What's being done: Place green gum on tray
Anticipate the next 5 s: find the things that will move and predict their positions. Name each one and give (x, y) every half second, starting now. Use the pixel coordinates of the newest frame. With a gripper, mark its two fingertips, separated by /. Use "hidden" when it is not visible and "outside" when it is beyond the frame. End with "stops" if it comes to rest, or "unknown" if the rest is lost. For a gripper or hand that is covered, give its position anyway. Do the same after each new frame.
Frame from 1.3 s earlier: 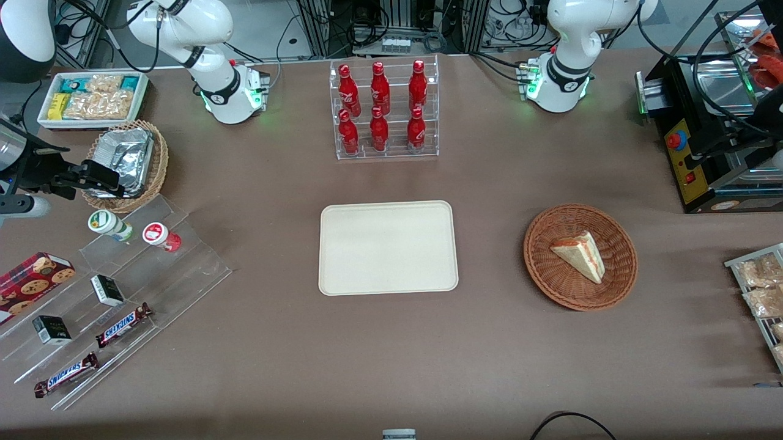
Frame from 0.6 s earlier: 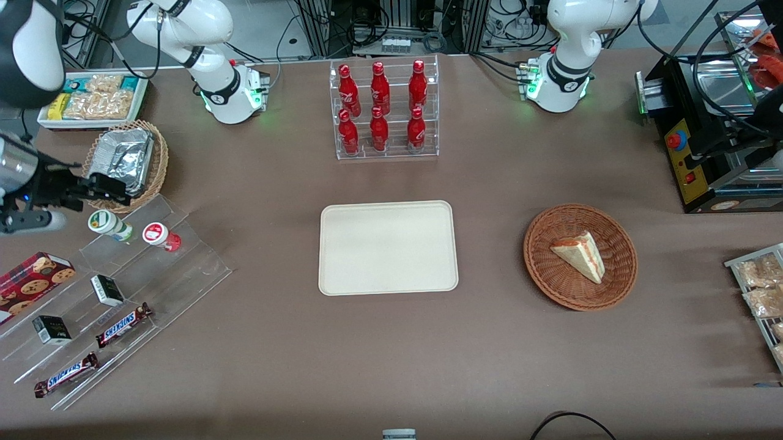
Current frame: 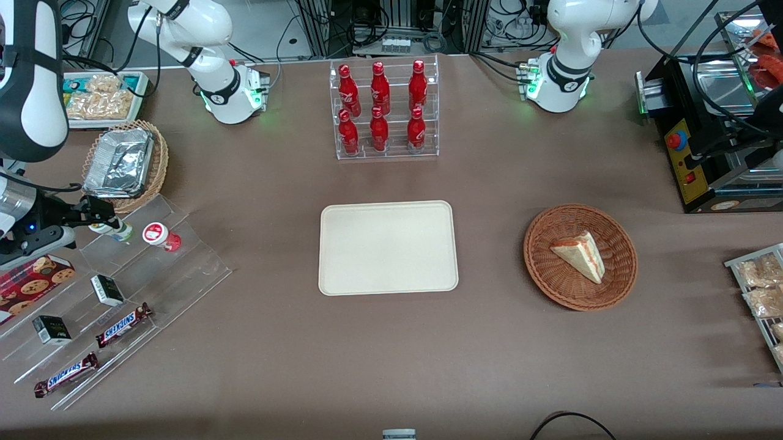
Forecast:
green and white gum bottle: (109, 225) (109, 225) (109, 225) (109, 225) (109, 225) (109, 225) (153, 220) (207, 214) (261, 208) hidden hidden
black two-finger gripper: (113, 210)/(119, 225) (109, 211)/(114, 226) (111, 209)/(110, 226) (117, 205)/(108, 225) (119, 203)/(108, 226) (118, 209)/(106, 228) (161, 204)/(151, 224) (216, 195)/(208, 218) (271, 187)/(265, 212) (336, 201)/(332, 222) (402, 215)/(400, 233)

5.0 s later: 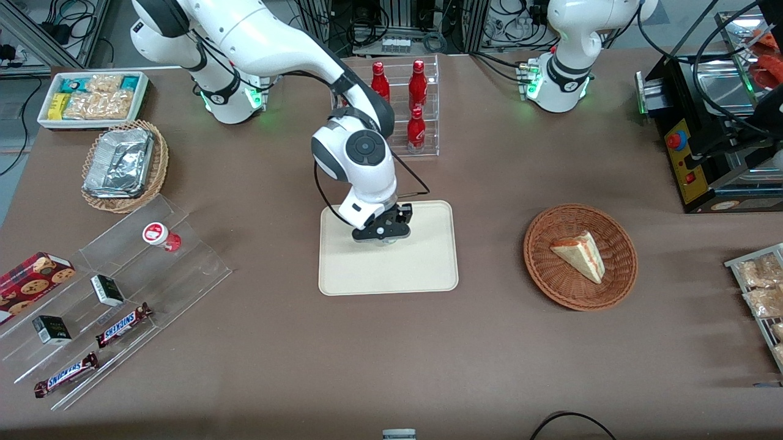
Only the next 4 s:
black two-finger gripper: (407, 216)/(405, 233) (407, 222)/(405, 239) (408, 225)/(404, 242) (409, 226)/(403, 244) (362, 202)/(356, 220) (257, 186)/(256, 204) (171, 182)/(173, 198) (122, 187)/(125, 201) (110, 187)/(114, 200)

